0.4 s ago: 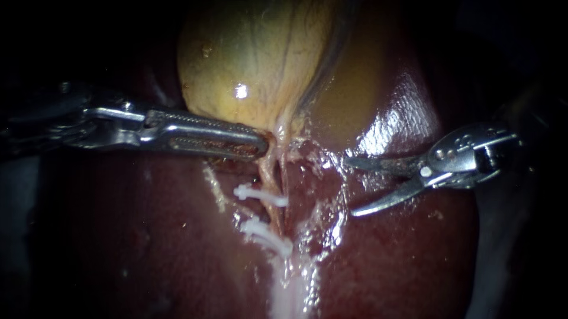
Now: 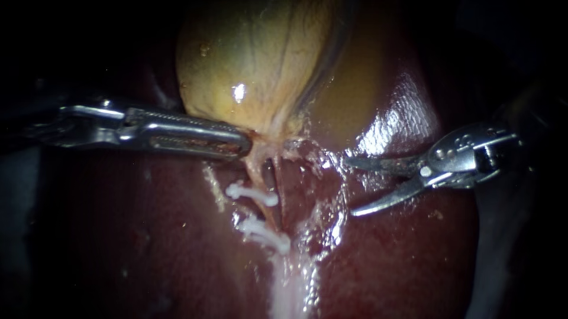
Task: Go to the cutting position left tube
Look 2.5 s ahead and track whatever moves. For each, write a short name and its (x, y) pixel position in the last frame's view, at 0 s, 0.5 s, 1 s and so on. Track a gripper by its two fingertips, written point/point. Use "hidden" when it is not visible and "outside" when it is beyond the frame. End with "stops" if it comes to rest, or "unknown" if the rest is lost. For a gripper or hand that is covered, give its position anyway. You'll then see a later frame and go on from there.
pale duct with white clips: (263, 198) (253, 192) (251, 191) (253, 193) stops
left gripper: (251, 140)/(248, 149) (235, 139)/(232, 147) (232, 139)/(230, 148) (235, 140)/(232, 149) (238, 141)/(236, 150) (241, 142)/(239, 151)
right gripper: (344, 160)/(351, 214) (335, 166)/(340, 219) (288, 186)/(288, 238) (262, 186)/(257, 236) (243, 210)/(237, 238) (227, 236)/(223, 241)

